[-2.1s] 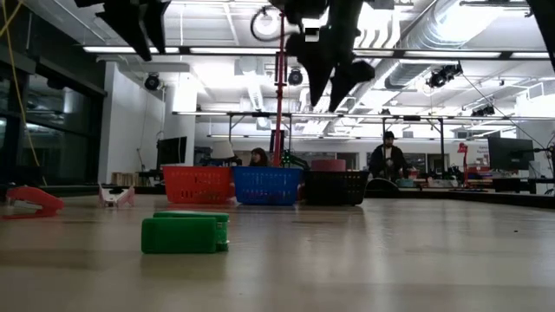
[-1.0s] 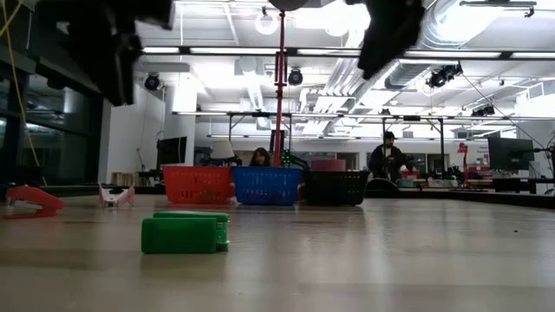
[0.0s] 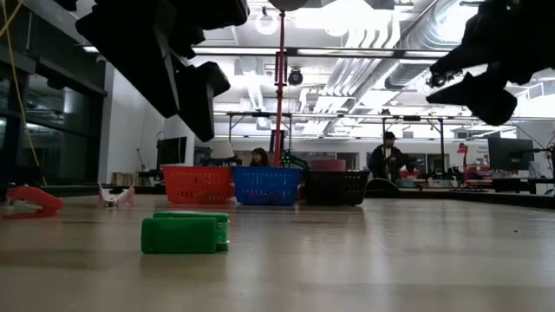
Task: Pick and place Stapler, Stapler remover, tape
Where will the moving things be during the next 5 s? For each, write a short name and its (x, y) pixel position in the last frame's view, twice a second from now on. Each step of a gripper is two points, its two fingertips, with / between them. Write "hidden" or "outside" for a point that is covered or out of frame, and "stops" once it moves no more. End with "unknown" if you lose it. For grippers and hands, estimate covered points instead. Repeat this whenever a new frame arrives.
robot's left gripper: (205, 137)/(170, 116) (207, 135)/(174, 114) (210, 135)/(178, 116) (210, 136)/(178, 117) (210, 136)/(178, 117) (211, 136)/(178, 118) (198, 130)/(148, 109) (212, 156)/(161, 139) (215, 192)/(169, 189) (207, 210)/(153, 211) (198, 243)/(152, 255)
robot's right gripper: (429, 71)/(427, 96) (437, 79)/(434, 101) (433, 91)/(433, 112) (444, 49)/(431, 73) (436, 53)/(423, 73) (437, 85)/(426, 102) (437, 85)/(426, 103) (437, 85)/(426, 104) (436, 90)/(426, 108) (436, 95)/(426, 113) (436, 95)/(426, 113)

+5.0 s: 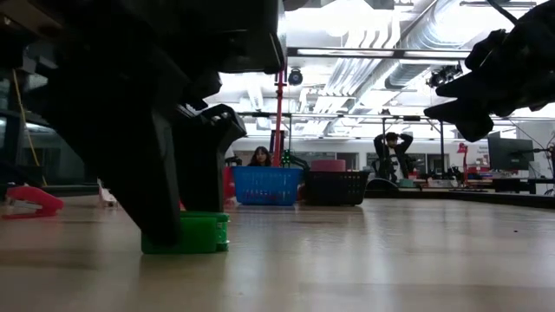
green stapler: (185, 232) (224, 194) (264, 156) (274, 156) (270, 164) hidden hidden hidden hidden hidden hidden
robot's left gripper: (198, 243)/(152, 255) (186, 242)/(176, 245) (256, 152)/(253, 153) (266, 155)/(264, 156) (262, 159)/(261, 160) (262, 173)/(261, 174) (257, 172)/(256, 175) (247, 142)/(245, 143) (206, 130)/(202, 128) (123, 151)/(120, 149) (65, 176)/(62, 176)

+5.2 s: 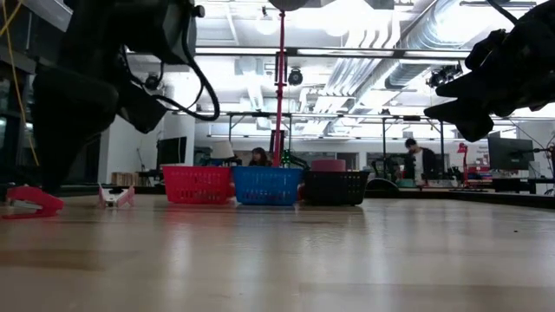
red stapler: (33, 202) (33, 202) (33, 202) (65, 193) (118, 177) (170, 162) (214, 153) (251, 148) hidden hidden hidden
robot's left gripper: (56, 184)/(53, 186) (53, 185)/(54, 186) (45, 187)/(50, 188) (25, 207)/(27, 210) (20, 207)/(20, 208) (118, 190)/(118, 189) (222, 144)/(223, 143) (248, 150)/(247, 151) (256, 168)/(253, 170) (259, 171)/(253, 175) (244, 148)/(235, 151)

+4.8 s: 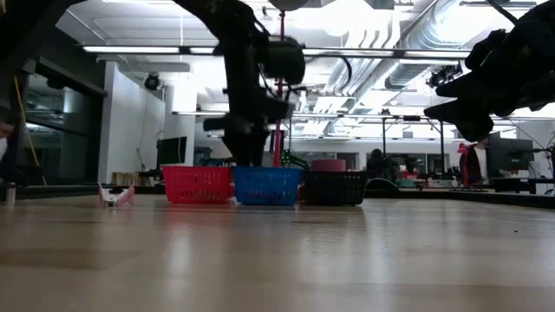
pink staple remover: (116, 197) (116, 197) (116, 197) (116, 197) (116, 197) (116, 197) (116, 197) (116, 197) (121, 198) (139, 180) (176, 130)
robot's left gripper: (254, 166)/(244, 171) (211, 129)/(206, 130) (121, 123)/(124, 123) (104, 152)/(124, 151) (114, 185)/(152, 183) (80, 182)/(130, 184) (93, 198)/(141, 203) (90, 202)/(137, 209) (99, 207)/(130, 211) (121, 207)/(132, 209) (173, 134)/(184, 133)

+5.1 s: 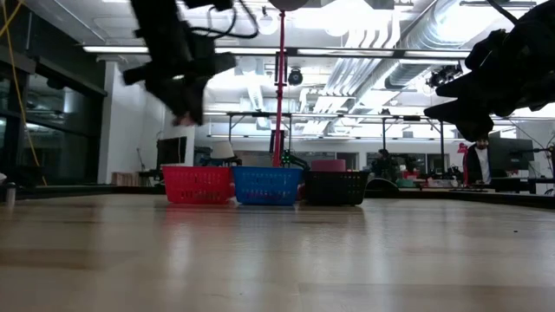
pink staple remover: (184, 120) (212, 141) hidden hidden hidden hidden hidden hidden hidden hidden hidden
robot's left gripper: (187, 123)/(196, 124) (217, 143)/(221, 143) (203, 175)/(203, 175) (194, 182)/(192, 182) (196, 181)/(194, 182) (204, 167)/(203, 166) (180, 137)/(185, 137) (140, 118)/(149, 119) (51, 127)/(66, 131) outside outside

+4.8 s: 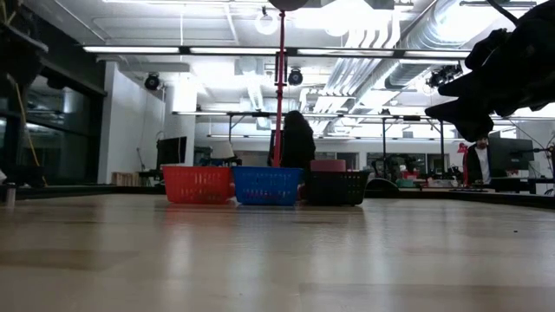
robot's left gripper: outside outside outside outside outside outside outside outside/(18, 179) (21, 153)/(49, 164) outside/(31, 180) outside/(27, 199)

